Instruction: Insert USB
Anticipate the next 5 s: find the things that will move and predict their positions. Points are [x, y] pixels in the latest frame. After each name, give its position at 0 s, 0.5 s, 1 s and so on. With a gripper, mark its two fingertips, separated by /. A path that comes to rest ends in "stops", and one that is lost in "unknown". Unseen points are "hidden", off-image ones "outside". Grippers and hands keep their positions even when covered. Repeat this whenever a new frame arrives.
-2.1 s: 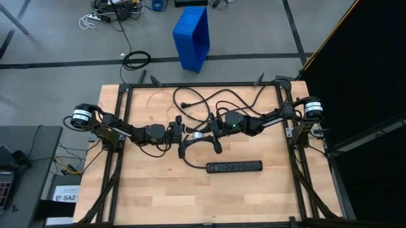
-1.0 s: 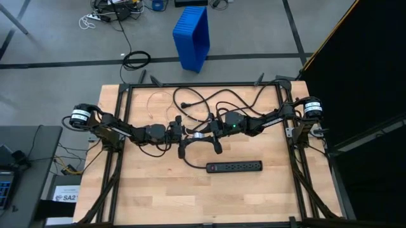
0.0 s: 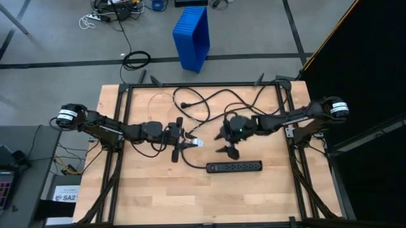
black power strip: [234, 167] [235, 167] [225, 154] [216, 143] [211, 146] [210, 155] [208, 160] [206, 163] stops
robot's left gripper: [198, 139]/[197, 144] [199, 142]/[198, 146] [198, 140]/[198, 145] [196, 135]/[197, 138] [195, 134]/[196, 137] [196, 134]/[197, 137] [197, 135]/[197, 139] [199, 138]/[200, 141] [200, 137]/[199, 148] [201, 139]/[199, 152] [202, 143]/[199, 154]
robot's right gripper: [216, 151]/[215, 141] [229, 174]/[226, 164] [230, 164]/[230, 156] [211, 149]/[214, 142] [209, 150]/[210, 141] [204, 147]/[205, 137] [199, 145]/[198, 137] [198, 144]/[198, 139] [200, 148]/[199, 145] stops

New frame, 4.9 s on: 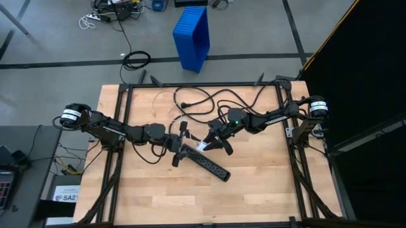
white USB charger: [202, 146] [202, 148] [202, 151] [196, 149] [190, 152] [191, 155] [194, 155] [196, 155] [196, 156] hidden hidden
robot's left gripper: [201, 142]/[199, 154] [207, 145]/[204, 156] [206, 147]/[204, 154] [198, 147]/[196, 154] [193, 149]/[191, 156] [195, 152]/[192, 159] [198, 154]/[195, 161] [199, 152]/[196, 158] [199, 154]/[196, 160] [200, 154]/[197, 160] [197, 149]/[195, 155]
robot's right gripper: [203, 148]/[202, 146] [204, 150]/[202, 147] [205, 151]/[203, 148] [203, 147]/[200, 140] [202, 143]/[200, 136] [204, 142]/[205, 135] [206, 146]/[207, 139] stops

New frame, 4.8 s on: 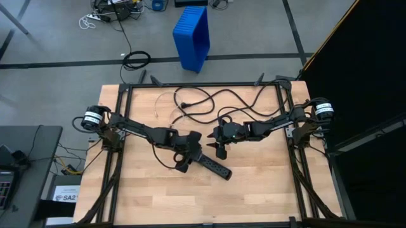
black power strip: [207, 162] [203, 155] [202, 151] [202, 150] [204, 149] [205, 148] [205, 148] [205, 148] [205, 149] [204, 147] [200, 145]
robot's left gripper: [200, 153]/[197, 159] [194, 146]/[192, 152] [195, 145]/[194, 151] [196, 144]/[195, 150] [198, 144]/[197, 150] [197, 144]/[197, 150] [197, 145]/[197, 151] [197, 146]/[197, 152] [197, 145]/[197, 154] [196, 144]/[196, 153] [189, 135]/[189, 145]

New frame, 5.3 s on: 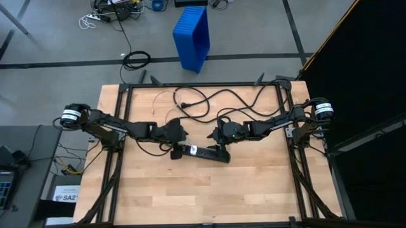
white USB charger: [193, 150] [191, 152] [189, 154] [188, 155] [188, 155] [188, 155] [193, 157] [197, 152] [199, 143] [200, 139] [199, 139]
black power strip: [202, 153] [200, 156] [198, 159] [198, 160] [197, 161] [198, 161] [202, 159] [206, 153] [208, 144] stops
robot's left gripper: [189, 135]/[190, 145] [187, 124]/[189, 134] [180, 136]/[179, 146] [181, 140]/[178, 151] [183, 133]/[183, 143] [185, 131]/[186, 143] [186, 130]/[187, 143] [187, 130]/[188, 143] [188, 130]/[189, 143] [193, 137]/[192, 150] [192, 145]/[192, 158]
robot's right gripper: [207, 147]/[207, 139] [207, 153]/[207, 142] [207, 152]/[207, 142] [207, 154]/[207, 144] [205, 165]/[204, 154] [204, 175]/[203, 160] [209, 167]/[209, 157] [214, 158]/[213, 150] [216, 151]/[215, 143] [215, 148]/[215, 140] [215, 147]/[214, 140]

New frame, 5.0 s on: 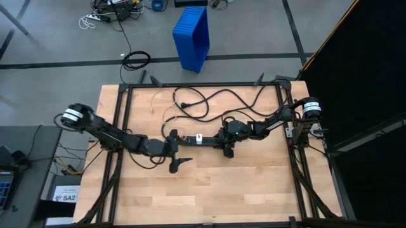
robot's left gripper: [192, 145]/[192, 158] [196, 136]/[198, 145] [201, 134]/[203, 144] stops
robot's right gripper: [215, 147]/[214, 140] [215, 148]/[214, 141] [214, 149]/[214, 142] [215, 150]/[214, 142] [215, 147]/[215, 140] [215, 147]/[215, 140] [214, 147]/[214, 140] [213, 147]/[213, 139] [210, 147]/[210, 139] [207, 148]/[206, 139] [207, 142]/[207, 141]

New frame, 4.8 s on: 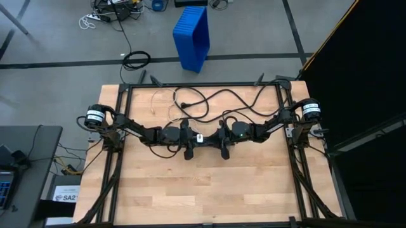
black power strip: [208, 141] [209, 142] [210, 142] [211, 140] [210, 141] [210, 142] [210, 143] [210, 148] [209, 153] [209, 159] [209, 159]
robot's left gripper: [203, 136]/[204, 142] [203, 137]/[205, 143] [206, 137]/[207, 143] [206, 132]/[207, 138] [206, 124]/[208, 130] [206, 129]/[208, 135] [206, 134]/[207, 140] [207, 137]/[208, 143] [210, 139]/[210, 146] [209, 139]/[210, 146] [204, 134]/[205, 145]

